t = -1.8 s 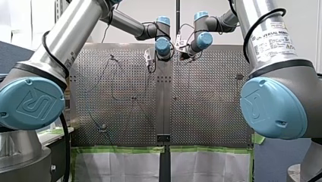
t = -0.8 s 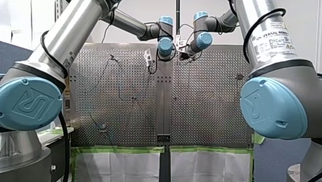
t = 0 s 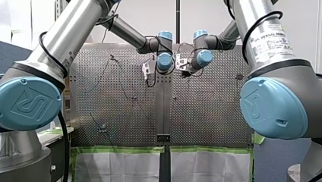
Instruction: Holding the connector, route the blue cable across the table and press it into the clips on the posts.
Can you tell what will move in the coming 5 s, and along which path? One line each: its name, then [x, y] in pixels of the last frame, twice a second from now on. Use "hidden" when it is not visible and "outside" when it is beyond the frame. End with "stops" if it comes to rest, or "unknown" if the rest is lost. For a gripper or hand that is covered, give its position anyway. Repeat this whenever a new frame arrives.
blue cable with connector: [125, 84] [127, 84] [129, 84] [131, 84] [131, 85] [132, 85] [134, 85] [135, 85] [136, 85] stops
robot's left gripper: [164, 68] [163, 86] [164, 99] [169, 98] [166, 98] [167, 101] [166, 98] [165, 97] [167, 99] [168, 96] [178, 96]
robot's right gripper: [183, 73] [184, 83] [186, 91] [187, 94] [186, 95] [188, 96] [193, 96] [196, 97] [198, 96] [202, 96] [205, 96]

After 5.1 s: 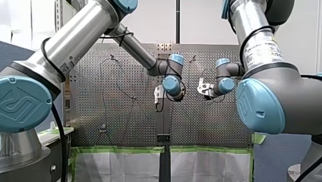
robot's left gripper: [180, 95] [185, 100] [189, 96] [191, 100] [189, 99] [188, 100] [190, 100] [189, 100] [187, 90] [189, 81] [190, 73]
robot's right gripper: [206, 96] [209, 98] [208, 98] [208, 98] [208, 98] [208, 98] [208, 98] [207, 97] [206, 87] [206, 77] [206, 66]

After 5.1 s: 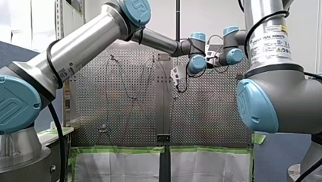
robot's left gripper: [190, 71] [187, 64] [183, 63] [186, 63] [184, 66] [185, 67] [185, 70] [186, 68] [186, 63] [185, 51] [180, 40]
robot's right gripper: [206, 64] [206, 53] [205, 52] [207, 53] [207, 57] stops

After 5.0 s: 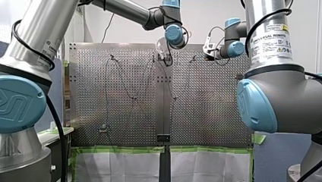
robot's left gripper: [180, 40] [174, 29] [172, 35] [172, 52] [168, 61] [165, 69] [159, 76] [152, 83] [142, 95] stops

